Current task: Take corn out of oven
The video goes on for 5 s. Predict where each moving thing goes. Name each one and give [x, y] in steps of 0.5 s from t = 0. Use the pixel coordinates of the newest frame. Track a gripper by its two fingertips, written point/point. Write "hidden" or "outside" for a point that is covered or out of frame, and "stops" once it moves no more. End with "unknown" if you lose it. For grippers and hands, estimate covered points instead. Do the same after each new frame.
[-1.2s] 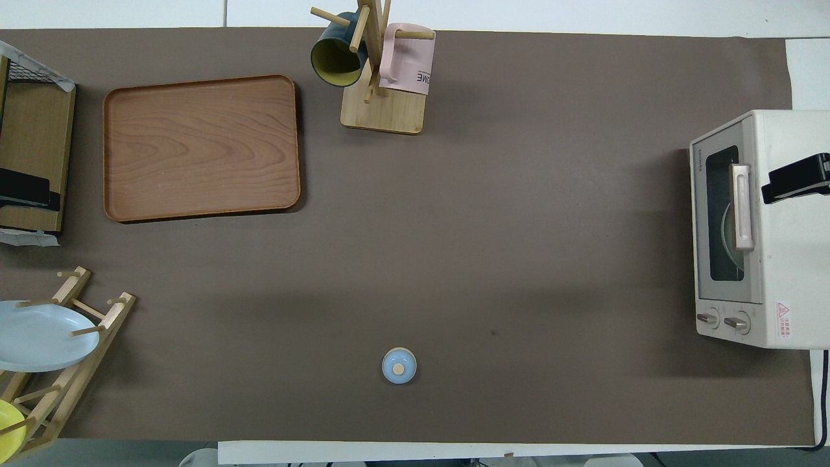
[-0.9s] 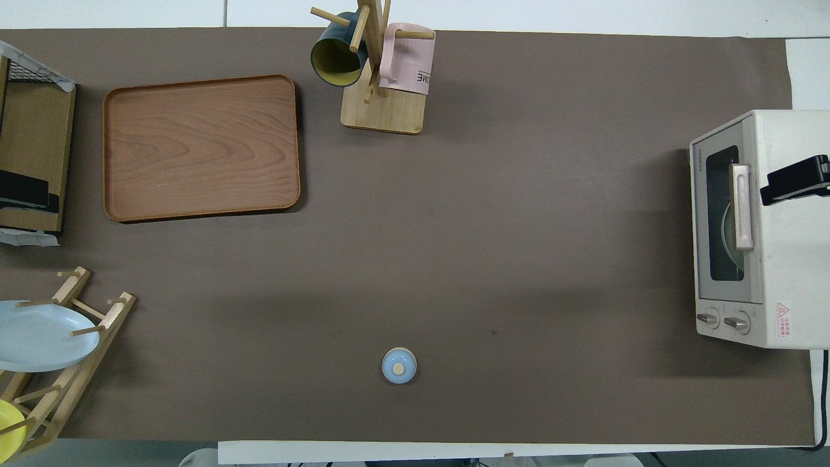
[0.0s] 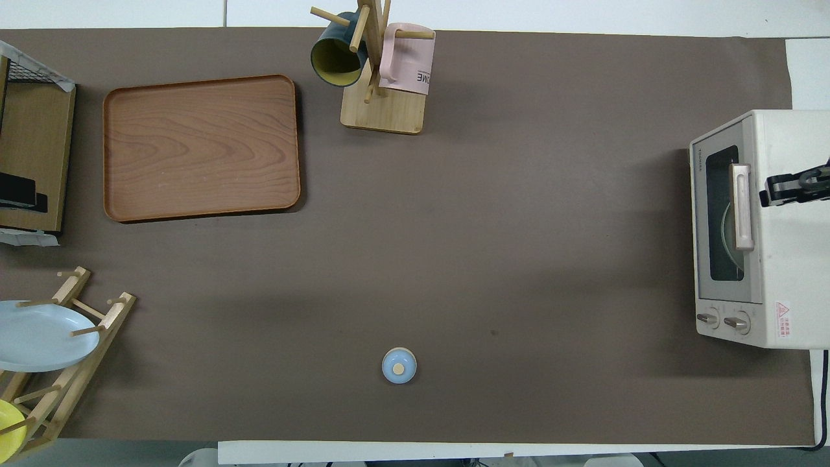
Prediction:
toaster oven door: [725, 211] [725, 211] [724, 211] [687, 215] [659, 219] stops
light green plate: [766, 235] [766, 235] [766, 235] [747, 236] [725, 236] [716, 236] [716, 236] hidden hidden hidden hidden
yellow corn cob: hidden hidden hidden [733, 236] [722, 236] [712, 236] [712, 236] hidden hidden hidden hidden
robot's right gripper: [776, 196]/[763, 198] [752, 196]/[752, 196] [739, 196]/[738, 196] [662, 195]/[662, 195] [609, 191]/[608, 191] [576, 181]/[571, 181] [669, 205]/[638, 199] [674, 220]/[646, 215] [681, 227]/[658, 226] [664, 224]/[662, 225] [558, 208]/[556, 208]

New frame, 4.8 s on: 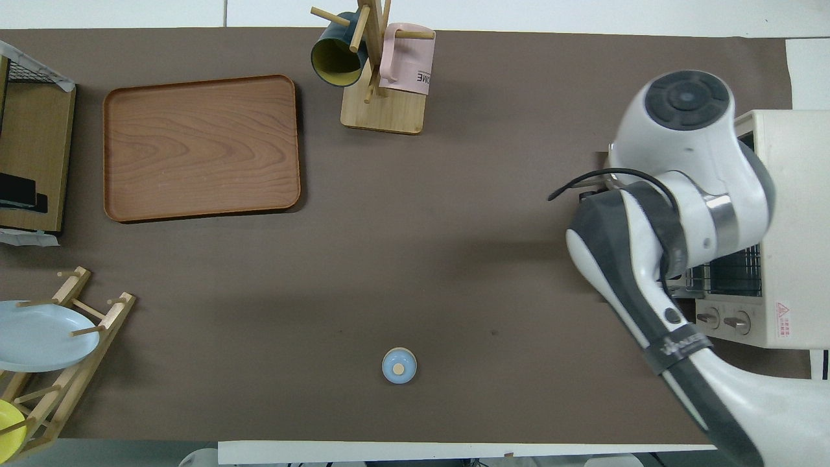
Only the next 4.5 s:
toaster oven door: [654, 221] [654, 221] [654, 221] [654, 221] [654, 221] [654, 221] [654, 221] [657, 219] [680, 215] [713, 211]
light green plate: hidden [505, 223] [413, 237] stops
yellow corn cob: hidden [532, 208] [430, 233] [411, 240] [406, 240] [406, 240] [363, 216] [279, 172] [206, 141] [202, 137]
robot's left gripper: [36, 203]/outside [36, 203]/outside [36, 203]/outside [108, 218]/[40, 223] [362, 237]/[309, 240] [419, 239]/[375, 242] [407, 231]/[379, 234] [274, 167]/[245, 170] [214, 133]/[175, 135] [130, 143]/[68, 148]
robot's right gripper: [624, 214]/[622, 214] [437, 215]/[436, 215] [371, 231]/[369, 230] [383, 203]/[357, 193] [536, 187]/[511, 183] [601, 207]/[600, 207] [601, 210]/[601, 209] [607, 209]/[607, 209] [640, 199]/[639, 199] [726, 195]/[725, 195]

